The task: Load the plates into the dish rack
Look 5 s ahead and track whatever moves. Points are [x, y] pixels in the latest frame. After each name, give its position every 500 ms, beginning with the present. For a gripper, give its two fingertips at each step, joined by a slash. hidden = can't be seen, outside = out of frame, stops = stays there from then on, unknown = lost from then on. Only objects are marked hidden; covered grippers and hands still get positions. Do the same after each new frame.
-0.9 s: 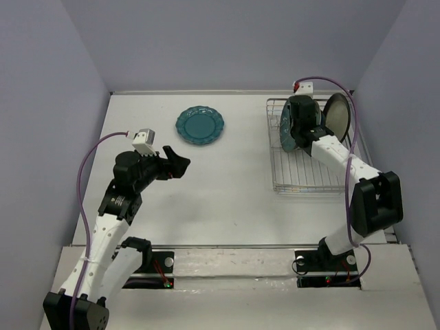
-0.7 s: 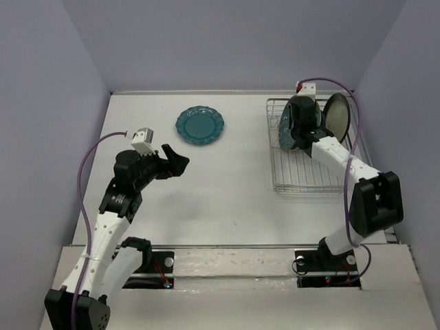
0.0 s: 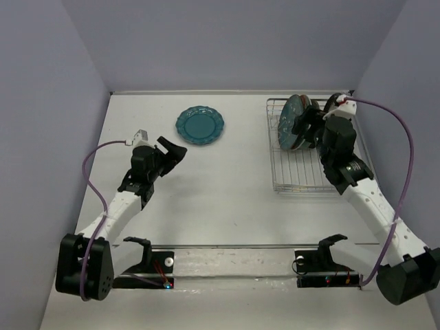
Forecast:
teal scalloped plate: [199, 125] [199, 125] [200, 125] [200, 124] [207, 137] [213, 149] [217, 161] [218, 162] [229, 152] [266, 125] [286, 116]
robot's left gripper: [172, 159]/[185, 148] [178, 148]/[187, 136] [182, 139]/[187, 129] [185, 133]/[185, 133] [181, 158]/[181, 158] [196, 149]/[196, 149] [195, 166]/[195, 166] [199, 168]/[199, 168] [193, 154]/[204, 152] [168, 145]/[188, 147] [162, 149]/[184, 152]
robot's right gripper: [297, 116]/[320, 123] [288, 138]/[307, 143] [285, 139]/[303, 143] [284, 138]/[302, 142] [279, 140]/[297, 143] [254, 152]/[269, 153] [237, 159]/[251, 158] [237, 160]/[241, 160] [246, 150]/[247, 150] [290, 118]/[291, 118] [310, 104]/[311, 104]

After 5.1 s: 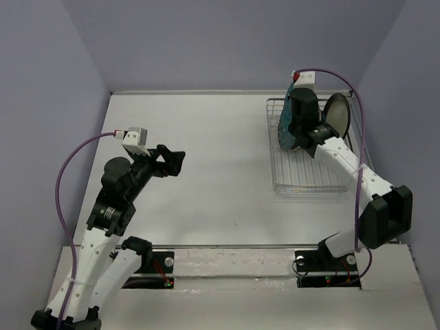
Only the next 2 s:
teal scalloped plate: [289, 115] [284, 124] stops
robot's left gripper: [162, 149]/[184, 152] [161, 149]/[183, 151] [159, 149]/[181, 150] [157, 148]/[178, 149] [150, 146]/[173, 150]
robot's right gripper: [309, 104]/[310, 104] [299, 113]/[301, 113] [285, 115]/[304, 116] [291, 100]/[317, 104] [300, 150]/[318, 140]

